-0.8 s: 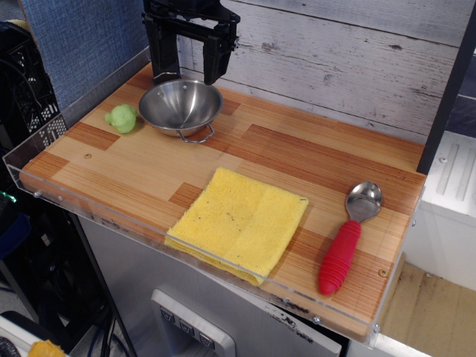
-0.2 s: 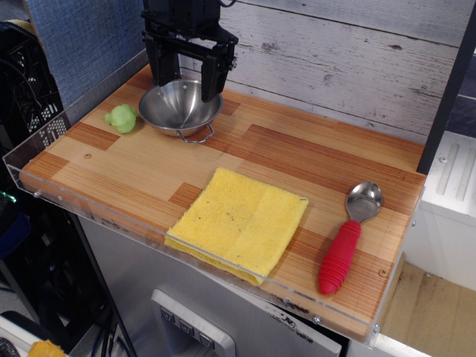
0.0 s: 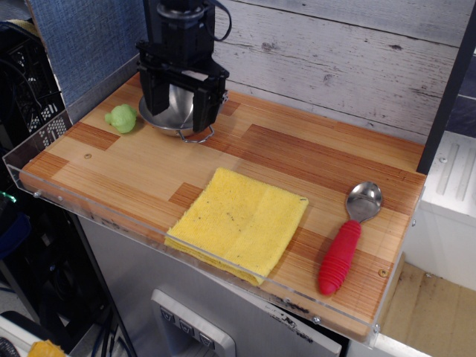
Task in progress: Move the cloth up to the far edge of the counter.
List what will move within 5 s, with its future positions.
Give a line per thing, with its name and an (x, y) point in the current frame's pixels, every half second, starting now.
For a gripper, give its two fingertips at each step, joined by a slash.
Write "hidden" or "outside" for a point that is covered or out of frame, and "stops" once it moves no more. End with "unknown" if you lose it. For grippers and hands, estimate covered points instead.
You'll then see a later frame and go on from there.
yellow folded cloth: (237, 224) (237, 224) (237, 224) (237, 224) (237, 224) (237, 224) (237, 224) (237, 224) (237, 224) (242, 217) (265, 180)
black robot gripper: (155, 115)/(199, 132) (170, 142)/(211, 168) (196, 169)/(228, 203) (216, 176)/(259, 204) (227, 171)/(277, 195) (194, 201)/(241, 226) (186, 232)/(236, 259) (205, 214)/(254, 236) (209, 219)/(258, 240) (217, 211)/(263, 232) (242, 173)/(287, 192)

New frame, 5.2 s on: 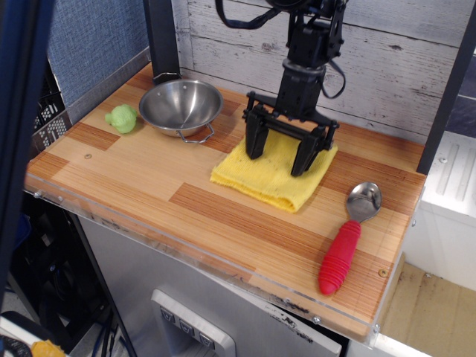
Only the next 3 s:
yellow folded cloth: (274, 166) (278, 159) (285, 153) (297, 147) (310, 141) (313, 147) (315, 150)
black robot gripper: (252, 158)/(296, 176) (255, 153)/(298, 170) (257, 137)/(300, 154) (256, 106)/(301, 122) (255, 74)/(303, 90) (254, 55)/(301, 73) (253, 45)/(300, 63)

